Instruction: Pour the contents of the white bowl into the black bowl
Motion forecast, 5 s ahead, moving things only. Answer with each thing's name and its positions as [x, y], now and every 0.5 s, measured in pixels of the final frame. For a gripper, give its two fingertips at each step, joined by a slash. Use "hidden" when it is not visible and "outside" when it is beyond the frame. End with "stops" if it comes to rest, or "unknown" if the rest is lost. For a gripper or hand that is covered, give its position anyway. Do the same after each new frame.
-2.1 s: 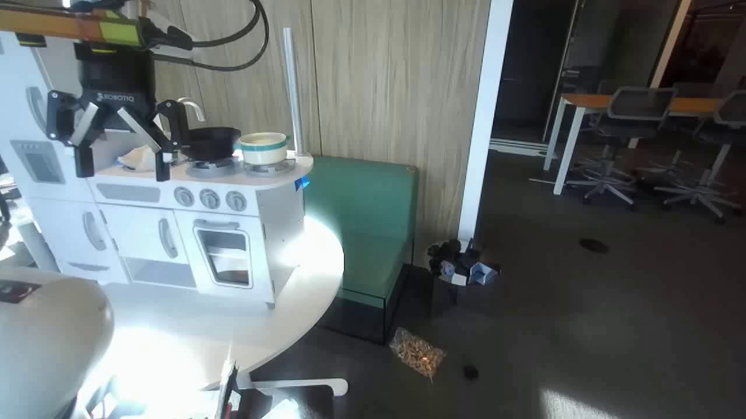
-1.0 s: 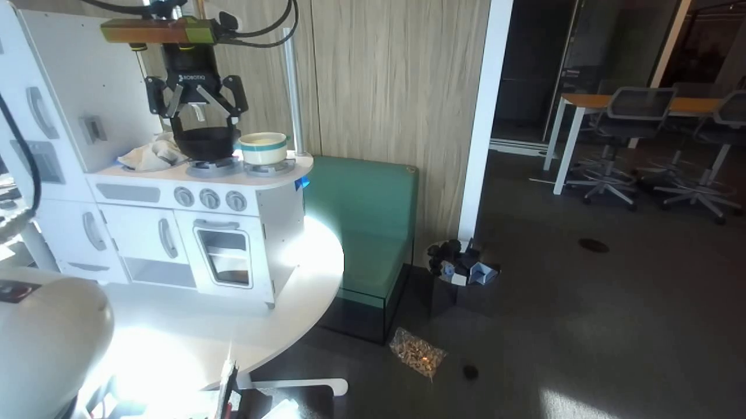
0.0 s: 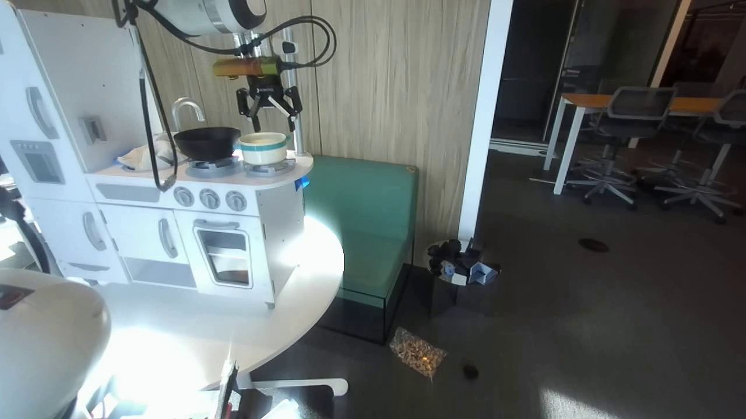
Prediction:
white bowl with teal rim: [263, 148] [263, 148] [263, 148] [262, 147] [257, 133] [241, 106] [232, 99] [225, 97] [214, 97] [222, 92] [210, 90]
gripper: [292, 131]/[260, 133] [299, 141]/[269, 142] [296, 147]/[279, 147] [287, 150]/[285, 150] [285, 134]/[284, 134] [265, 97]/[263, 98] [247, 72]/[246, 73] [237, 78]/[237, 79] [209, 73]/[209, 75] [223, 67]/[224, 69] [221, 78]/[222, 80]

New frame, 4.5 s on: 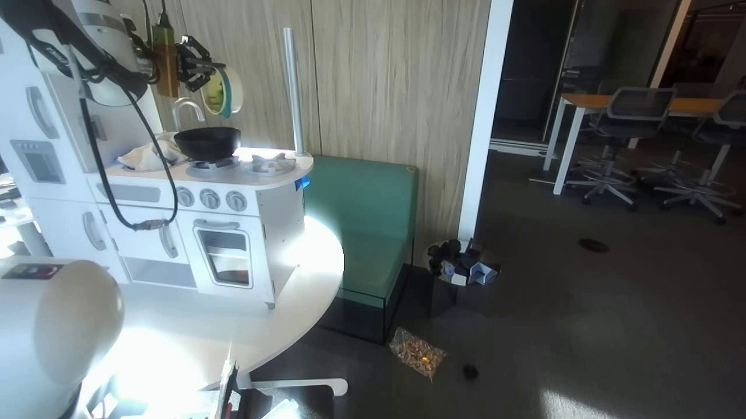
white bowl with teal rim: [223, 92] [211, 90] [199, 89] [192, 82] [189, 72] [212, 63] [232, 56] [233, 67] [235, 82] [243, 111] [253, 125]
small green toy: [217, 98] [206, 96] [194, 94] [180, 108] [162, 134] [178, 229] [192, 312] stops
gripper: [221, 66]/[222, 68] [222, 78]/[223, 80] [198, 73]/[199, 75] [167, 47]/[168, 49] [176, 46]/[177, 48] [216, 56]/[217, 58] [233, 24]/[233, 26] [246, 35]/[245, 36] [263, 68]/[262, 69] [273, 103]/[271, 104] [280, 117]/[278, 118]

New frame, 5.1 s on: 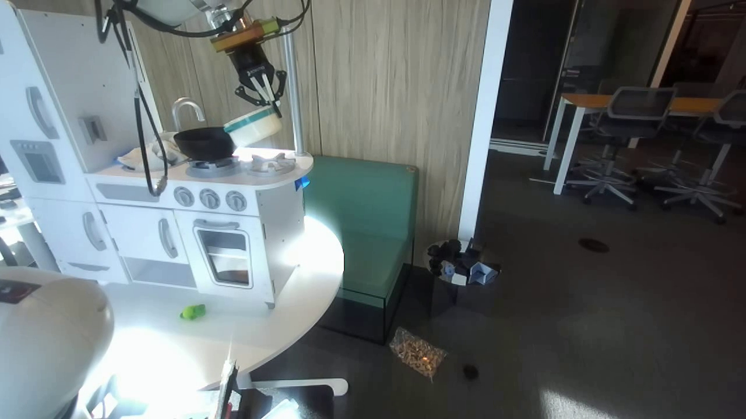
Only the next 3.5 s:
white bowl with teal rim: [254, 127] [257, 134] [260, 141] [263, 147] stops
gripper: [280, 118]/[279, 119] [281, 127]/[280, 127] [284, 134]/[282, 135] [290, 140]/[285, 142] [297, 135]/[275, 141] [288, 122]/[256, 130] [250, 103]/[213, 109] [216, 94]/[176, 99]

